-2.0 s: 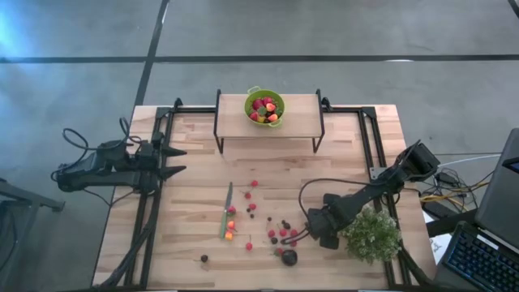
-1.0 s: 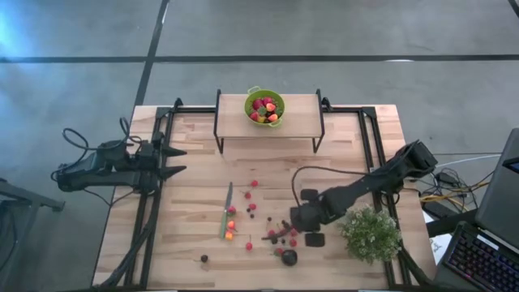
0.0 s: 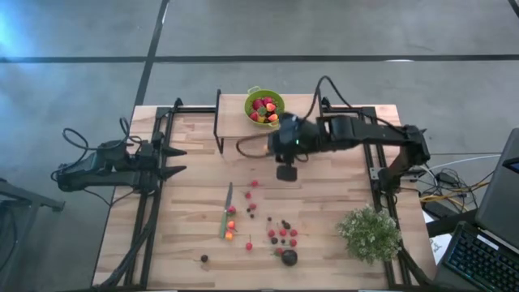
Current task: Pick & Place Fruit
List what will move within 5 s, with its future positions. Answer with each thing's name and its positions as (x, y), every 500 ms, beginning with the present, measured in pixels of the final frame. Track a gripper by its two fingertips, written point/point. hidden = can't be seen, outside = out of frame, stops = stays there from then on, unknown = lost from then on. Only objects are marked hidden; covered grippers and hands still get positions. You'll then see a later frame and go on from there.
orange-red cherry: (268, 148) (271, 123) (274, 108) (277, 104) (277, 104) (280, 106) hidden (279, 109) stops
robot's right gripper: (268, 152)/(268, 146) (271, 126)/(272, 121) (274, 111)/(276, 107) (275, 108)/(277, 104) (276, 109)/(279, 104) (274, 111)/(281, 102) (263, 107)/(268, 95) (266, 157)/(268, 146) (274, 198)/(273, 188) (287, 222)/(287, 210) (289, 227)/(288, 218)

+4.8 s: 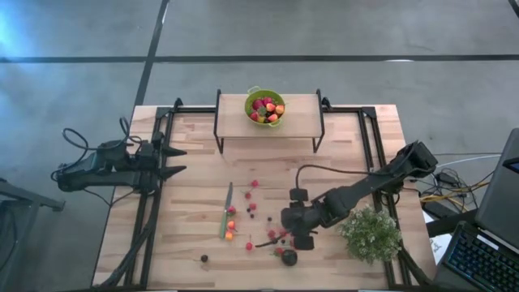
blueberry: hidden hidden (283, 221) (283, 221) (283, 221) (281, 221) (274, 215) (273, 201) (272, 198) stops
red raspberry: (283, 232) (283, 232) (283, 232) (283, 232) (282, 232) (281, 233) (276, 238) (272, 239) stops
dark cherry: (274, 240) (274, 240) (274, 240) (274, 240) (274, 240) (272, 242) (267, 247) (271, 248) stops
robot's right gripper: (287, 227)/(286, 217) (290, 231)/(289, 221) (290, 232)/(289, 221) (288, 230)/(288, 219) (286, 232)/(286, 221) (286, 229)/(286, 224) (287, 231)/(286, 225) (285, 233)/(284, 222) (284, 232)/(283, 224) (282, 233)/(282, 227) (281, 233)/(280, 227)

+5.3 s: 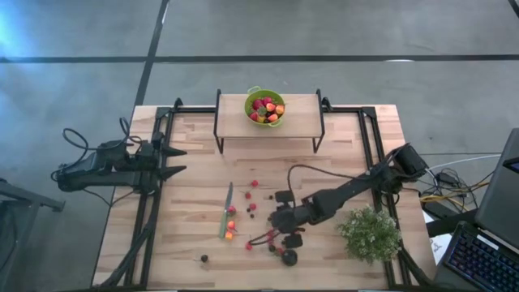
blackberry: (272, 218) (255, 193) (259, 157) (264, 120) (267, 107) stops
robot's right gripper: (273, 225)/(272, 220) (252, 198)/(251, 192) (248, 145)/(248, 139) (259, 109)/(262, 105) (264, 108)/(267, 103) (266, 112)/(272, 104) (275, 161)/(276, 153) (294, 213)/(293, 205) (297, 240)/(294, 229) stops

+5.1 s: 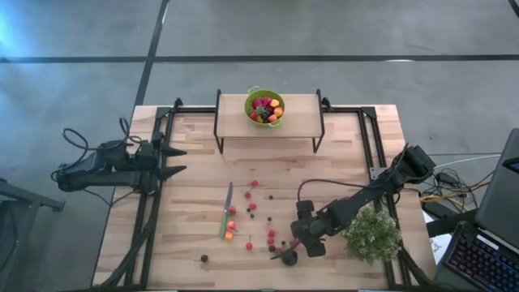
red raspberry: hidden hidden hidden hidden hidden hidden hidden (265, 157) (266, 142) (268, 123) (269, 112)
robot's right gripper: (299, 239)/(296, 225) (296, 238)/(294, 226) (295, 240)/(293, 228) (294, 238)/(293, 232) (294, 237)/(293, 232) (282, 241)/(281, 236) (271, 219)/(270, 213) (264, 171)/(264, 166) (266, 129)/(267, 125) (269, 112)/(271, 108) (267, 113)/(270, 109)

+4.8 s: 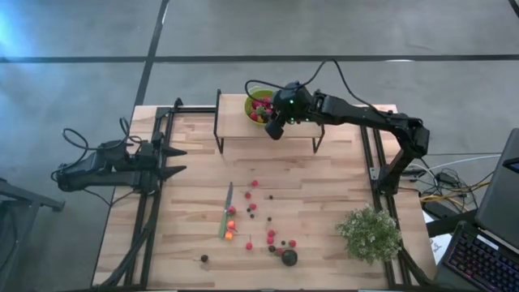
robot's right gripper: (266, 113)/(269, 110) (266, 113)/(270, 108) (260, 108)/(265, 100) (256, 149)/(257, 142) (272, 199)/(271, 192) (275, 207)/(275, 200) (274, 205)/(274, 195) (270, 199)/(271, 189) (269, 198)/(270, 189) (268, 201)/(269, 193) (268, 200)/(268, 194)

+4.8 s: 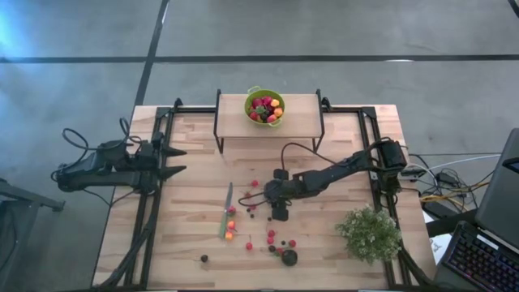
blueberry: hidden hidden hidden hidden hidden hidden (264, 157) (266, 125) (268, 111) stops
robot's right gripper: (267, 201)/(268, 194) (268, 199)/(268, 196) (269, 200)/(269, 195) (269, 198)/(269, 196) (268, 201)/(268, 198) (265, 197)/(265, 195) (262, 168)/(262, 166) (265, 121)/(266, 120) (270, 110)/(270, 109) (270, 107)/(271, 106) (266, 144)/(267, 143)

